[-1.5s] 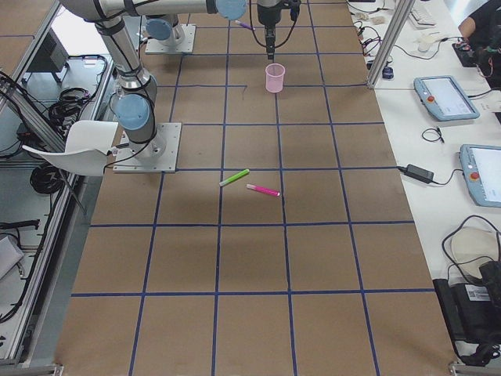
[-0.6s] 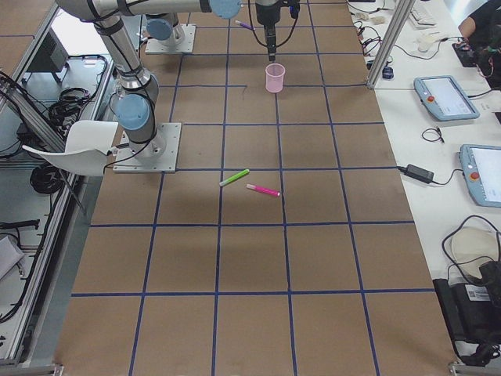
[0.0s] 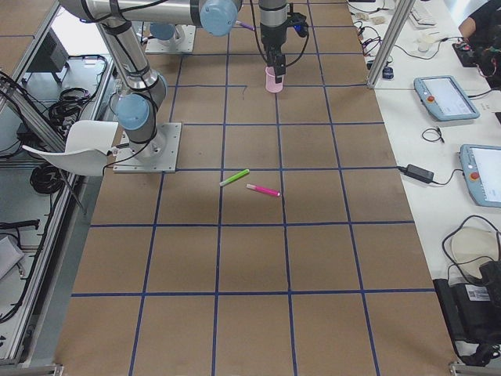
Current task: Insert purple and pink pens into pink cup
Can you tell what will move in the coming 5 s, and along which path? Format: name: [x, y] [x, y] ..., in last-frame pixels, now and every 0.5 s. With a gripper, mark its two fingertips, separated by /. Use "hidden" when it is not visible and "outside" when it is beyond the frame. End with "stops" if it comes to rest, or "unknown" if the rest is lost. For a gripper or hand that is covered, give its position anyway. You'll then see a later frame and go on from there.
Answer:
pink pen: [263, 190] [263, 190] [263, 190] [263, 190] [263, 190] [263, 190] [264, 190] [265, 191] [266, 191] [270, 161] [276, 120]
robot's left gripper: outside outside/[254, 2] [255, 6]/[250, 15] [254, 17]/[249, 25] [254, 22]/[248, 30] [254, 24]/[248, 32] [254, 26]/[249, 31] [252, 26]/[251, 27] [256, 23]/[255, 24] [259, 21]/[258, 23] [265, 18]/[264, 19]
robot's right gripper: [271, 67]/[278, 82] [258, 111]/[277, 126] [253, 153]/[279, 157] [259, 188]/[280, 176] [270, 189]/[284, 174] [264, 197]/[278, 182] [263, 197]/[275, 184] [263, 199]/[272, 189] [266, 196]/[269, 193] [273, 186]/[277, 184] [275, 142]/[279, 141]

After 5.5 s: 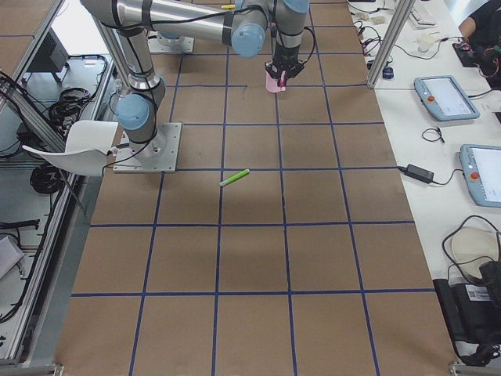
pink pen: [283, 78] [280, 65] [278, 53] [275, 57] [271, 63] [273, 69] [275, 74] stops
robot's left gripper: [269, 14]/[268, 15] [273, 13]/[272, 14] [276, 14]/[274, 15] [277, 14]/[276, 15] [280, 13]/[279, 15] [281, 13]/[280, 14] [281, 12]/[280, 13] [288, 13]/[287, 14] [296, 25]/[295, 26] [299, 38]/[299, 39] [295, 48]/[294, 49]
robot's right gripper: [279, 86]/[283, 86] [275, 67]/[279, 67] [275, 62]/[279, 62] [270, 64]/[275, 64] [268, 67]/[272, 67] [268, 67]/[273, 68] [264, 65]/[281, 65] [275, 58]/[296, 60] [271, 58]/[288, 67] [272, 53]/[273, 68] [279, 47]/[278, 63]

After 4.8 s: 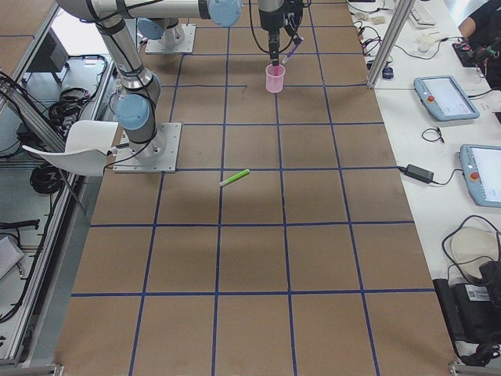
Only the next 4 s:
purple pen: [292, 50] [286, 57] [281, 63] [277, 74] [276, 78] stops
robot's left gripper: [298, 43]/[298, 44] [289, 54]/[289, 55] [287, 56]/[287, 57] [287, 58]/[286, 61] [293, 38]/[291, 45] [288, 0]/[287, 7] outside outside outside

